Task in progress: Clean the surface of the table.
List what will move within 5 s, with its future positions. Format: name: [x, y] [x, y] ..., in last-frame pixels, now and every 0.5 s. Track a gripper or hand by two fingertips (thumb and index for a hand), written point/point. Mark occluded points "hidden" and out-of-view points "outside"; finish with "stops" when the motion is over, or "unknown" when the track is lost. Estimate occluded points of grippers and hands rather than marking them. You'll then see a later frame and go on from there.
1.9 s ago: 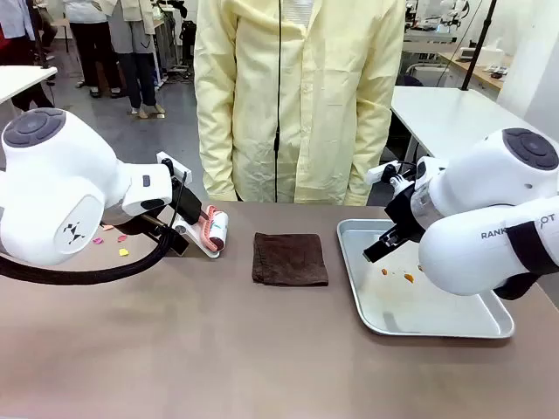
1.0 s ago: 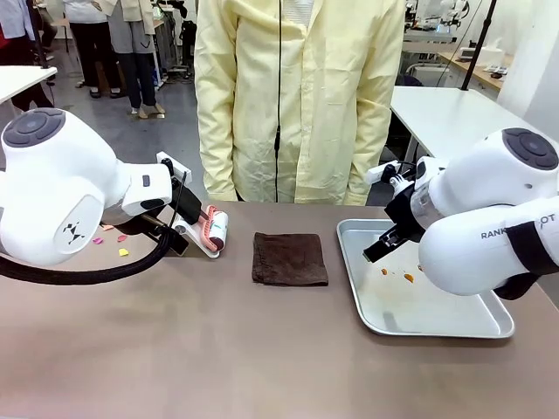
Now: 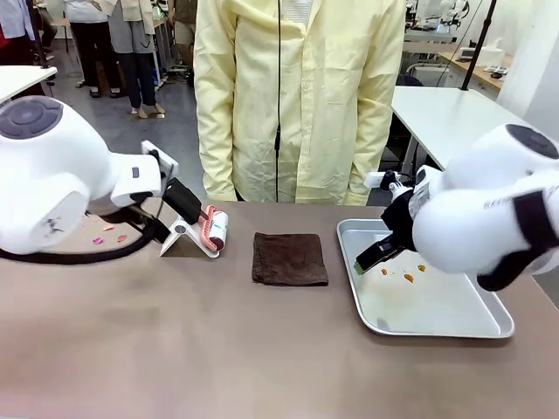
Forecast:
robot's left gripper: [169, 246]/[138, 225] [120, 221]/[75, 196] [128, 220]/[86, 197] [128, 220]/[86, 197] [161, 224]/[125, 210] [72, 198]/[61, 216] [8, 158]/outside [47, 139]/[47, 196] [41, 141]/[43, 197] [46, 141]/[46, 198] [108, 134]/[93, 186]
robot's right gripper: [389, 251]/[360, 266] [400, 246]/[374, 236] [388, 253]/[361, 249] [391, 252]/[363, 247] [392, 253]/[367, 242] [411, 210]/[416, 171] [459, 245]/[472, 211] [507, 279]/[522, 250] [499, 279]/[513, 250] [500, 275]/[512, 246] [478, 185]/[474, 157]

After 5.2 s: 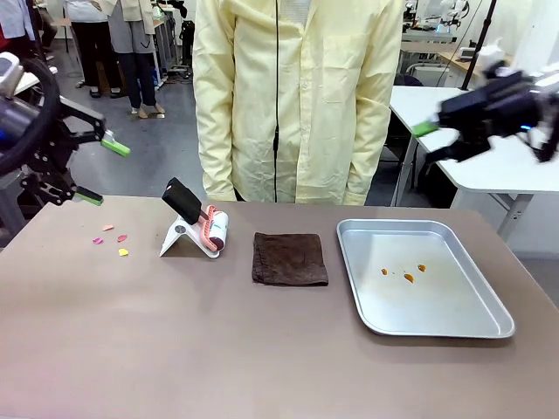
robot's left gripper: [125, 150]/[104, 196] [158, 168]/[130, 202] [172, 171]/[143, 205] [173, 171]/[145, 205] [174, 174]/[144, 200] [187, 186]/[159, 209] [189, 190]/[162, 211] [192, 190]/[166, 211] stops
robot's right gripper: [436, 162]/[426, 133] [354, 180]/[333, 159] [326, 208]/[300, 187] [327, 210]/[300, 188] [310, 229]/[281, 210] [306, 244]/[274, 223] [316, 251]/[285, 231] [322, 256]/[290, 238] [328, 258]/[293, 245] [333, 257]/[297, 249] [328, 254]/[292, 247]

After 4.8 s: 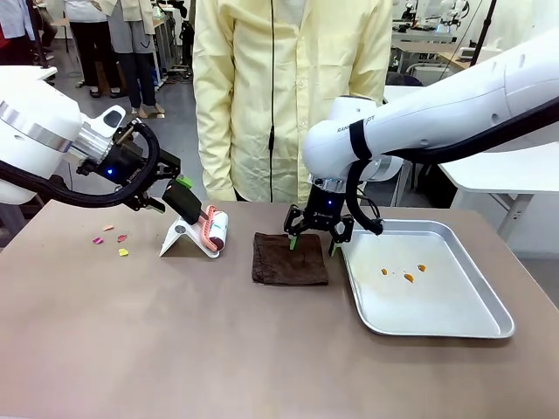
lint roller with black handle: [199, 216] [199, 216] [199, 216] [201, 216] [204, 213] [203, 205] [172, 175] [116, 174] [55, 182] [8, 184] [6, 185]
brown cloth: [289, 259] [289, 259] [289, 259] [288, 259] [287, 259] [287, 259] [298, 263] [321, 259] [348, 254] [390, 265] [423, 288]
robot's left gripper: [191, 188]/[167, 210] [193, 186]/[169, 209] [192, 197]/[181, 208] [195, 192]/[182, 204] [192, 196]/[186, 201] [190, 191]/[185, 197] [161, 162]/[156, 170] [62, 134]/[61, 146] outside outside outside
robot's right gripper: [329, 255]/[293, 248] [327, 255]/[292, 249] [313, 260]/[300, 258] [306, 259]/[305, 259] [305, 259]/[303, 258] [305, 257]/[303, 257] [308, 241]/[306, 240] [312, 243]/[310, 241] [340, 228]/[339, 226] [399, 241]/[399, 239] [430, 267]/[431, 265]

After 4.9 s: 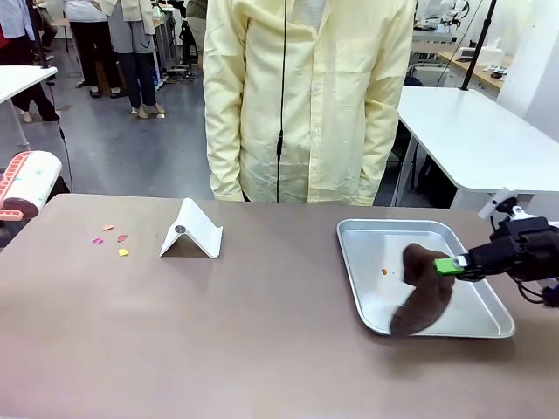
brown cloth: [425, 289] [417, 286] [415, 283] [496, 299] [554, 319] [553, 316] [552, 313] [552, 312] [552, 312] [541, 276] [515, 227]
human hand: outside outside outside outside outside outside [362, 182]/[360, 191] [378, 180]/[399, 200] [382, 184]/[410, 204] [380, 183]/[408, 203] [375, 182]/[401, 203]
robot's right gripper: [438, 271]/[440, 270] [421, 261]/[422, 260] [421, 261]/[422, 260] [526, 268]/[529, 267] outside outside outside outside outside outside [526, 202]/[527, 201]

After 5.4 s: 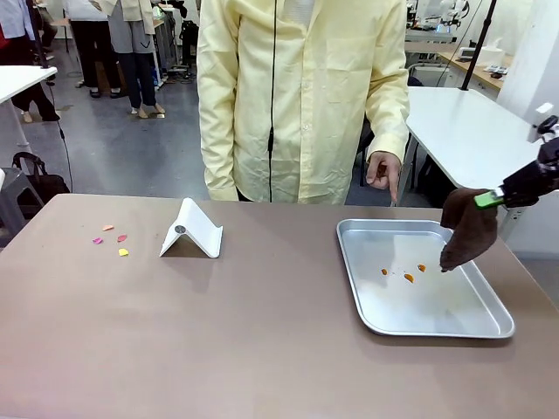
brown cloth: [469, 227] [441, 236] [429, 245] [418, 253] [399, 260] [388, 267] [393, 271] [406, 275] [412, 273] [407, 263] [408, 251]
human hand: [369, 182]/[394, 202] [363, 182]/[388, 202] [358, 183]/[384, 203] [350, 183]/[374, 203] [340, 182]/[359, 202] [339, 184]/[342, 191] outside outside outside outside outside
robot's right gripper: [476, 205]/[476, 204] [433, 213]/[433, 212] [433, 216]/[432, 215] [418, 232]/[417, 231] [396, 235]/[395, 234] [380, 249]/[378, 249] [391, 263]/[389, 263] [404, 269]/[402, 269] [415, 272]/[413, 272] [405, 251]/[404, 251] [417, 237]/[417, 236]

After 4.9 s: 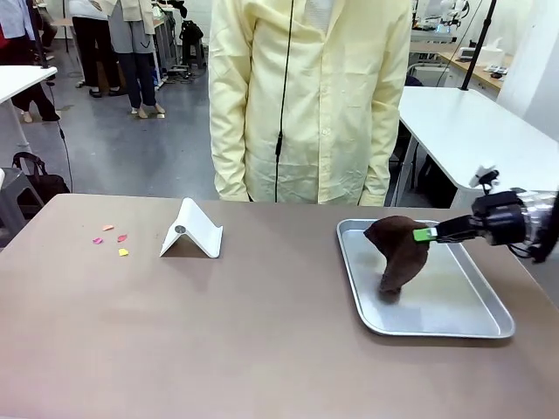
lint roller with black handle: [0, 178] [0, 178] [0, 178] [0, 178] [0, 178] [0, 178] [6, 188] [16, 205] [31, 222] [54, 241] [47, 238]
brown cloth: [400, 251] [442, 251] [468, 270] [497, 280] stops
robot's left gripper: outside outside outside outside outside outside outside outside outside [30, 232]/[24, 237] [26, 225]/[20, 231]
robot's right gripper: [408, 236]/[408, 236] [453, 233]/[454, 232] [484, 251]/[486, 250] [519, 263]/[521, 263] stops

